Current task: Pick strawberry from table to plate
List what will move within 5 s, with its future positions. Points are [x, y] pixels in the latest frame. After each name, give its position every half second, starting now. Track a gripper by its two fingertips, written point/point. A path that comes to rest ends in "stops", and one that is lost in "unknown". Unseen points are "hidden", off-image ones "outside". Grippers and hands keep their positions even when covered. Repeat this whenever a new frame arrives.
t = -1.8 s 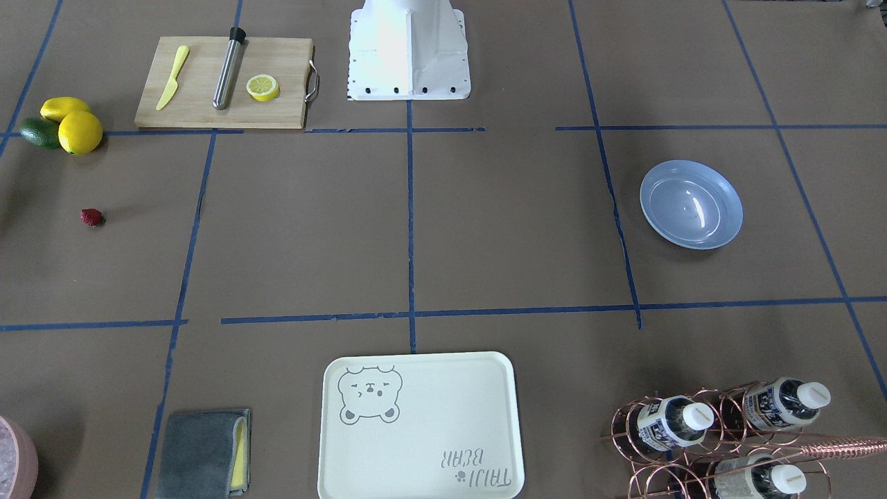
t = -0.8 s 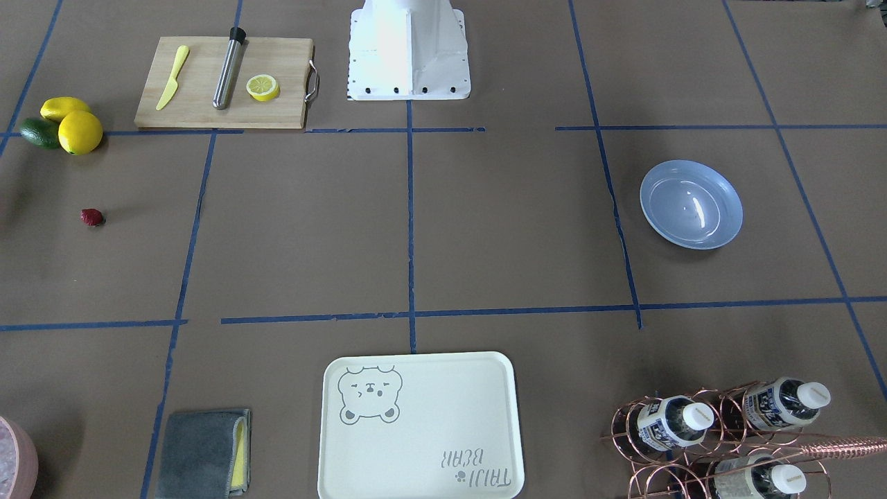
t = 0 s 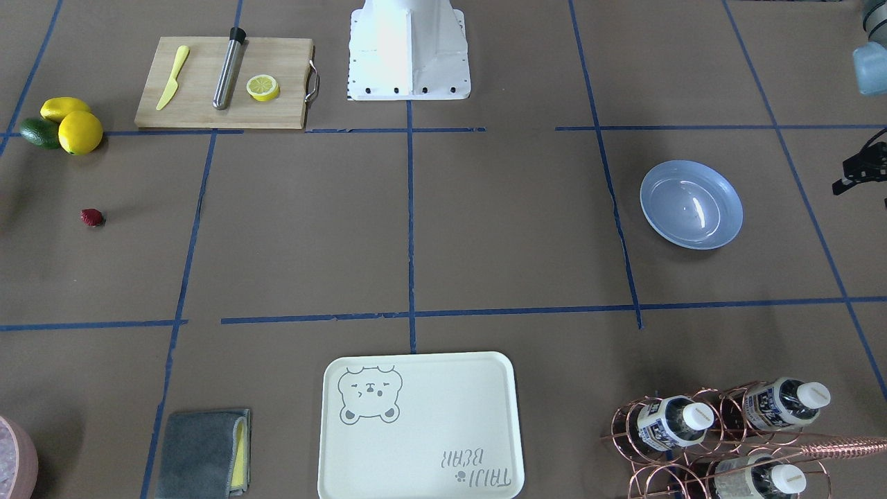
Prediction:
light blue plate: [690, 204] [690, 204] [690, 204] [690, 204] [690, 204] [690, 204] [665, 195] [639, 186] [584, 183] [497, 187] [411, 191]
robot's left gripper: [885, 205]/[836, 191] [799, 222]/[756, 206] [771, 223]/[730, 209] [755, 221]/[719, 208] [749, 220]/[719, 209] [746, 220]/[718, 210] [733, 219]/[724, 216] [699, 203]/[696, 201] [628, 184]/[626, 183] [488, 173]/[486, 172] [455, 191]/[452, 190]

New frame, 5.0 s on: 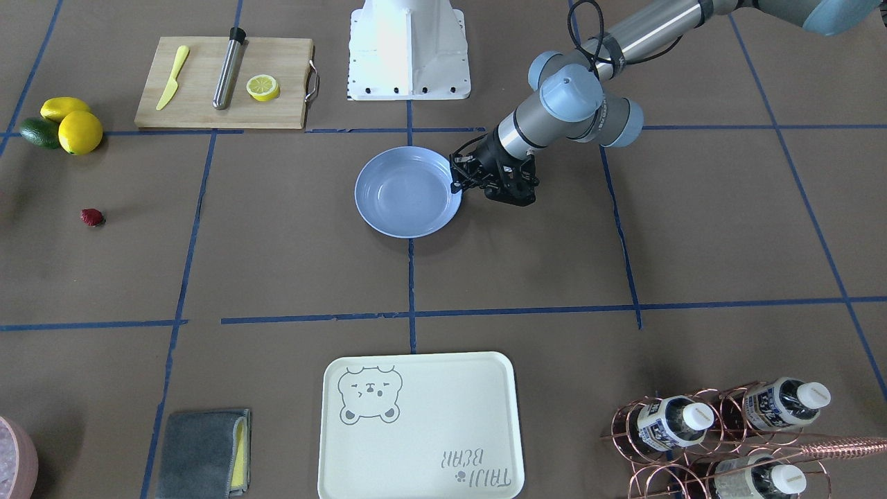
red strawberry: [91, 218] [91, 218] [91, 218] [91, 218] [91, 218] [91, 218] [91, 218] [91, 218] [91, 218] [91, 218] [112, 216]
robot's left gripper: [454, 191]/[452, 190] [453, 192]/[451, 192] [455, 194]/[450, 193] [473, 198]/[444, 191] stops
robot's right gripper: outside outside outside outside [51, 196]/outside [89, 213]/[40, 220] [107, 212]/[59, 220] [114, 219]/[66, 227] [115, 222]/[72, 229] [115, 218]/[71, 226] [110, 221]/[81, 226]

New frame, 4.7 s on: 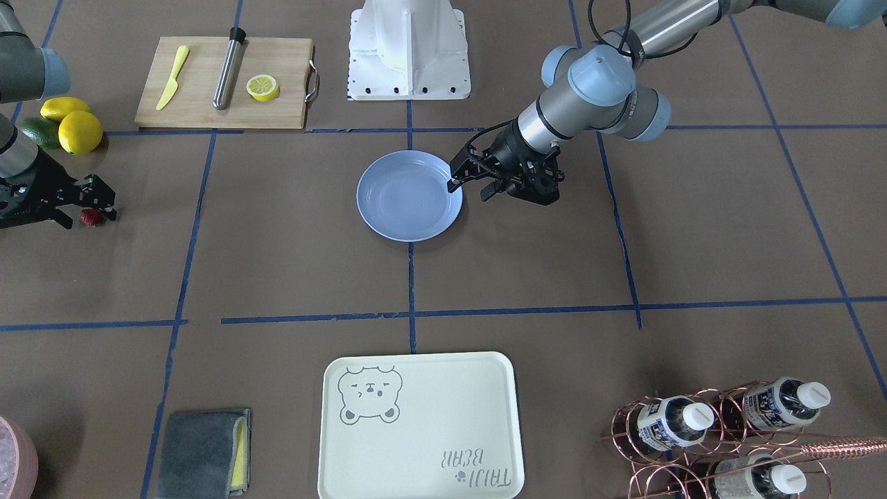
red strawberry: [91, 218] [131, 214] [171, 210] [216, 206] [283, 203] [349, 200] [406, 197] stops
robot's left gripper: [479, 198]/[448, 189] [479, 198]/[448, 189] [481, 196]/[450, 187] [522, 198]/[492, 190] [614, 214]/[581, 203] [670, 215]/[627, 200] [676, 212]/[633, 197] [677, 211]/[633, 196] [677, 211]/[633, 196] [677, 212]/[633, 197] [684, 213]/[640, 197]
robot's right gripper: [114, 218]/[72, 226] [107, 222]/[89, 225] [131, 211]/[114, 214] [245, 212]/[230, 214] [375, 195]/[359, 196] [412, 200]/[396, 199] [416, 205]/[401, 204] [417, 205]/[401, 204] [419, 205]/[403, 204] [433, 200]/[389, 197] [406, 179]/[359, 176]

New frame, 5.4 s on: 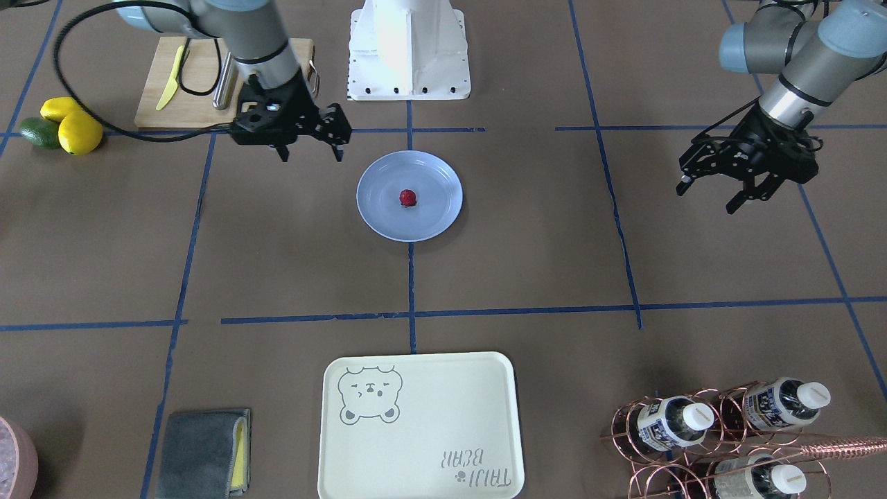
robot's left gripper: [741, 210]/[694, 192] [854, 200]/[801, 179] outside outside outside outside outside outside outside outside outside
robot's right gripper: [317, 158]/[266, 159] [138, 160]/[78, 166] outside outside outside outside outside outside outside outside outside

